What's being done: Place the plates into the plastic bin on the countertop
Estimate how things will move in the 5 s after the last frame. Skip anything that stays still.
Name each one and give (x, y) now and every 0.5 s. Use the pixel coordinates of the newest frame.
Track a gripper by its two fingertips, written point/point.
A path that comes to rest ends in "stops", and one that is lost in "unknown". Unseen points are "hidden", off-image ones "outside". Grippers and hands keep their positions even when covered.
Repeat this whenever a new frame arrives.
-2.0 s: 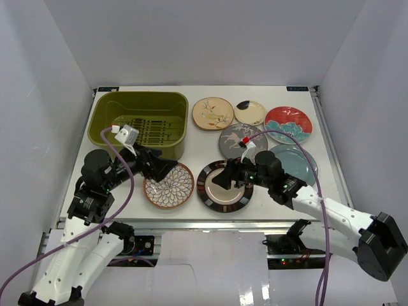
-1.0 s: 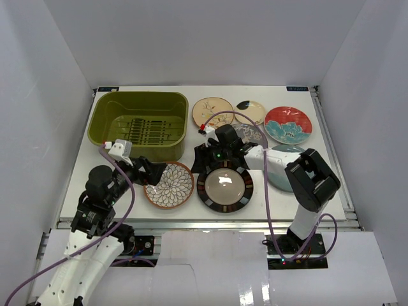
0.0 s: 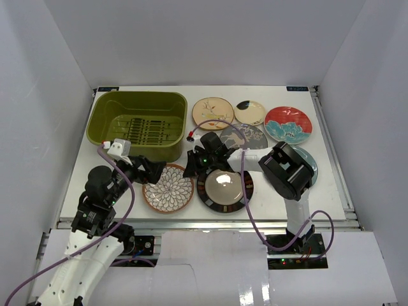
white petal-pattern plate with orange rim: (168, 188) (178, 181) (159, 106) (151, 118) (146, 130) (152, 132) stops
beige plate with dark striped rim: (225, 186) (225, 186) (225, 186) (225, 186) (225, 186) (225, 186) (225, 186) (225, 186) (225, 186) (229, 187) (222, 177)
robot's left gripper: (146, 156)/(165, 161) (126, 152)/(147, 151) (120, 151)/(141, 149) (128, 151)/(148, 150) (132, 151)/(152, 151) (145, 159)/(163, 159) (170, 180)/(181, 179) (188, 198)/(200, 196) (197, 194)/(206, 190) (207, 189)/(208, 188) (198, 174)/(200, 174)
robot's right gripper: (184, 176)/(184, 175) (195, 163)/(195, 162) (172, 82)/(173, 82) (164, 112)/(164, 112) (158, 116)/(162, 115) (155, 122)/(166, 117) (184, 86)/(195, 84) (223, 145)/(233, 141) (228, 154)/(238, 149) (228, 157)/(236, 153) (236, 151)/(245, 147)

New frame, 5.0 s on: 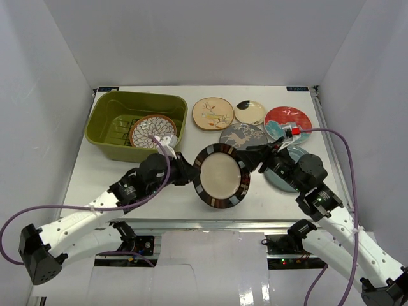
beige plate with dark striped rim: (221, 176) (165, 122) (142, 118) (146, 127) (144, 134) (144, 136) (148, 136) stops
grey reindeer plate: (244, 143) (244, 143) (244, 143) (244, 143) (244, 143) (244, 143) (244, 143) (243, 141) (241, 139) (216, 126) (157, 104)
robot's left gripper: (198, 170)/(199, 170) (141, 124)/(142, 123) (120, 119)/(121, 118) (127, 133)/(128, 132) (122, 137)/(131, 127) (119, 139)/(132, 126) (118, 114)/(133, 104) (154, 127)/(168, 130) (162, 140)/(175, 147) (153, 132)/(168, 136) (130, 124)/(149, 123)
robot's right gripper: (237, 151)/(246, 147) (236, 153)/(246, 150) (235, 155)/(245, 151) (234, 159)/(244, 156) (234, 162)/(247, 163) (245, 160)/(255, 168) (247, 160)/(253, 170) (246, 157)/(248, 162) (247, 159)/(247, 159) (245, 141)/(245, 141) (179, 105)/(179, 105)

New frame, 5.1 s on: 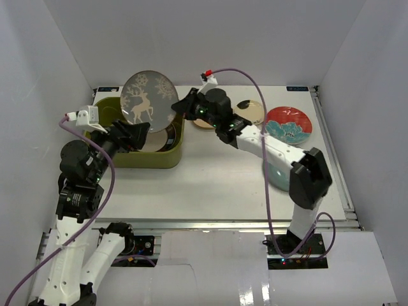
grey reindeer plate: (149, 101) (134, 123) (139, 130) (141, 133) (145, 134) (152, 135) stops
plain blue-grey plate: (290, 168) (290, 168) (290, 168) (290, 168) (290, 168) (290, 168) (290, 168) (290, 168) (291, 169) (293, 169) (285, 175)
robot's left gripper: (129, 124)/(148, 122) (128, 125)/(148, 123) (130, 127)/(149, 125) (130, 127)/(149, 125) (130, 128)/(149, 126) (128, 124)/(148, 123) (179, 134)/(191, 135) (237, 172)/(252, 173) (256, 171)/(270, 169) (270, 166)/(274, 164) (265, 170)/(265, 170)
robot's right gripper: (172, 106)/(172, 106) (153, 121)/(153, 121) (158, 130)/(158, 130) (151, 130)/(164, 132) (151, 129)/(168, 130) (141, 119)/(158, 116) (235, 79)/(245, 79) (269, 112)/(281, 112) (266, 126)/(277, 125) stops

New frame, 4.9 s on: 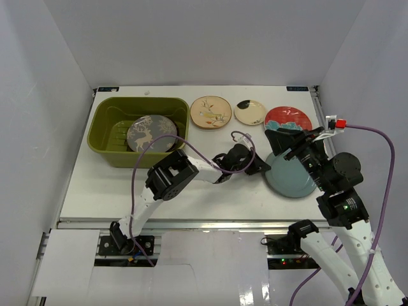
plain blue-grey plate: (291, 173) (256, 168) (192, 115) (140, 118) (148, 127) (150, 132) (147, 135) stops
robot's left gripper: (269, 169)/(269, 169) (243, 164)/(243, 164) (168, 113)/(168, 113) (121, 122)/(121, 122) (131, 133)/(131, 133) (127, 137)/(132, 130) (120, 143)/(132, 129) (114, 144)/(130, 132) (111, 133)/(130, 124) (110, 122)/(131, 114) (134, 117)/(153, 117)
robot's right gripper: (266, 129)/(277, 128) (276, 128)/(286, 127) (268, 130)/(278, 130) (260, 135)/(270, 135) (254, 139)/(263, 139) (244, 145)/(254, 148) (238, 145)/(246, 150) (232, 131)/(240, 138) (226, 119)/(234, 126) (223, 119)/(227, 124) (225, 119)/(226, 119)

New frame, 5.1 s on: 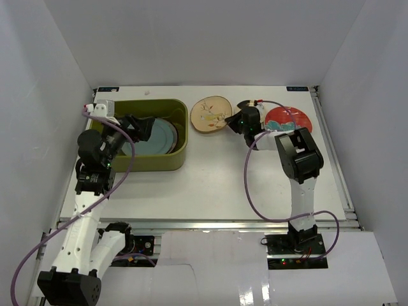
tan bird-pattern plate: (211, 114) (219, 80) (158, 112) (146, 124) (143, 134) (144, 136) (147, 136) (145, 136) (149, 135) stops
robot's left gripper: (134, 115)/(153, 117) (132, 115)/(152, 118) (109, 119)/(130, 114) (104, 120)/(126, 113) (107, 120)/(129, 114) (108, 119)/(130, 113) (107, 118)/(129, 113) (107, 118)/(129, 113) (107, 118)/(129, 113) (131, 117)/(151, 119) (161, 124)/(176, 138)
robot's right gripper: (227, 119)/(227, 119) (238, 89)/(239, 89) (180, 110)/(180, 110) (164, 120)/(164, 120) (157, 128)/(163, 128) (151, 132)/(167, 132) (153, 136)/(171, 134) (143, 123)/(161, 117) (178, 95)/(190, 95) (292, 133)/(297, 143) (298, 141)/(300, 151)

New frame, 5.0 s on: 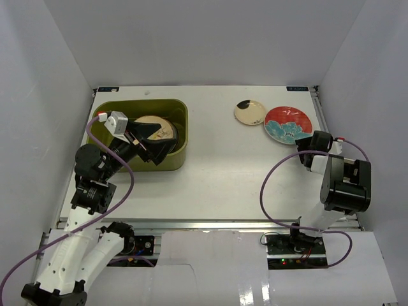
red plate with teal flower: (288, 125) (289, 126) (274, 106) (175, 101) (146, 124) (151, 126) (152, 128) (151, 131) stops
robot's left gripper: (161, 124)/(176, 138) (160, 123)/(175, 136) (142, 117)/(162, 123) (124, 117)/(146, 116) (124, 118)/(145, 117) (123, 118)/(145, 117) (123, 118)/(144, 117) (123, 118)/(144, 117) (124, 118)/(145, 117) (129, 118)/(150, 118) (130, 118)/(151, 119)
robot's right gripper: (298, 141)/(300, 151) (297, 139)/(297, 139) (291, 111)/(291, 111) (192, 99)/(192, 99) (165, 117)/(166, 118) (157, 111)/(171, 115) (153, 116)/(172, 114) (153, 117)/(172, 111) (185, 100)/(194, 99) (267, 116)/(273, 124) (258, 117)/(260, 121)

